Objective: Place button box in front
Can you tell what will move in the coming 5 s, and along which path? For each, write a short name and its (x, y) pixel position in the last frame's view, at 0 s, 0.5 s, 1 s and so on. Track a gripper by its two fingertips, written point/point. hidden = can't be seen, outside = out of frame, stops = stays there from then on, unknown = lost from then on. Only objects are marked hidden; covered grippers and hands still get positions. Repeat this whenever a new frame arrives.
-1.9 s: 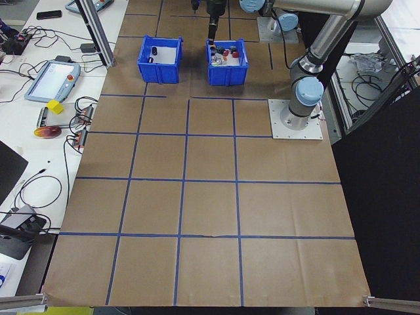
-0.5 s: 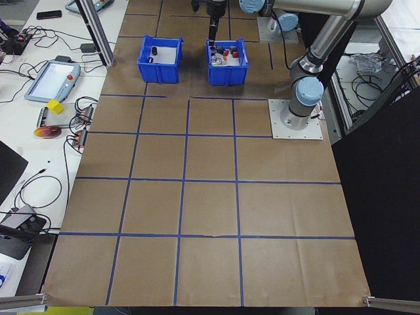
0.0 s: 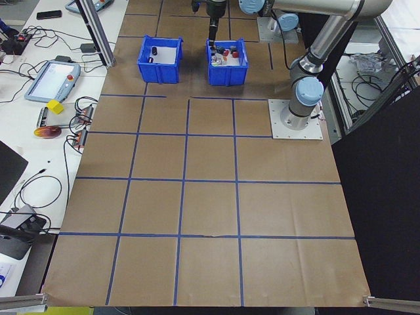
blue bin with colored buttons: (227, 62) (227, 62) (227, 62) (227, 62) (227, 62) (227, 62) (227, 62) (226, 62) (219, 63) (207, 62) (191, 61)
blue bin with black parts: (160, 60) (160, 60) (160, 60) (160, 60) (160, 60) (160, 60) (160, 60) (159, 59) (156, 52) (155, 40) (157, 23)
left gripper: outside outside outside (161, 27)/(177, 31) (165, 38)/(181, 40) (168, 48)/(184, 50) (171, 57)/(186, 57) (172, 56)/(181, 57) (172, 46)/(179, 47) outside outside
right gripper: (211, 47)/(213, 42) (219, 47)/(227, 45) (227, 48)/(241, 49) (233, 49)/(251, 52) (232, 51)/(251, 53) (232, 54)/(250, 55) (232, 56)/(248, 57) (234, 57)/(243, 57) (231, 54)/(239, 55) (221, 53)/(228, 54) (205, 52)/(212, 53)

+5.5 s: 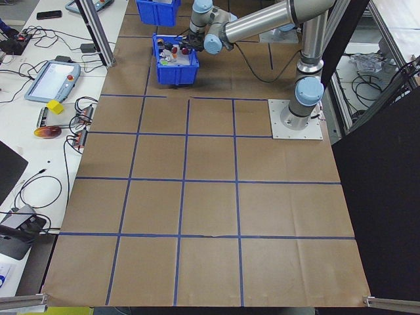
blue bin with colored buttons: (176, 60) (168, 55) (163, 53) (164, 55) (166, 58) stops
blue bin with black parts: (158, 7) (171, 4) (181, 3) (184, 4) (187, 4) (194, 7) (202, 10) (209, 16) (213, 27) (217, 37) (219, 47)
right gripper: (190, 52)/(197, 53) (182, 49)/(189, 49) (177, 47)/(185, 48) (178, 47)/(188, 49) (178, 47)/(191, 50) (186, 42)/(197, 43) (200, 34)/(204, 32) (208, 34)/(209, 29) (211, 41)/(212, 36) (214, 49)/(215, 44) (215, 51)/(216, 46)

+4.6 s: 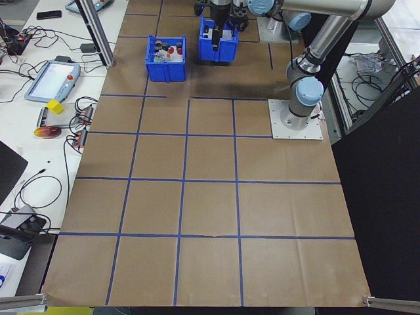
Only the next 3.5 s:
blue bin with black parts: (219, 40) (220, 49) (220, 52) stops
left gripper: (233, 35)/(239, 35) (234, 44)/(239, 44) (230, 44)/(240, 44) (227, 42)/(241, 43) outside outside outside outside

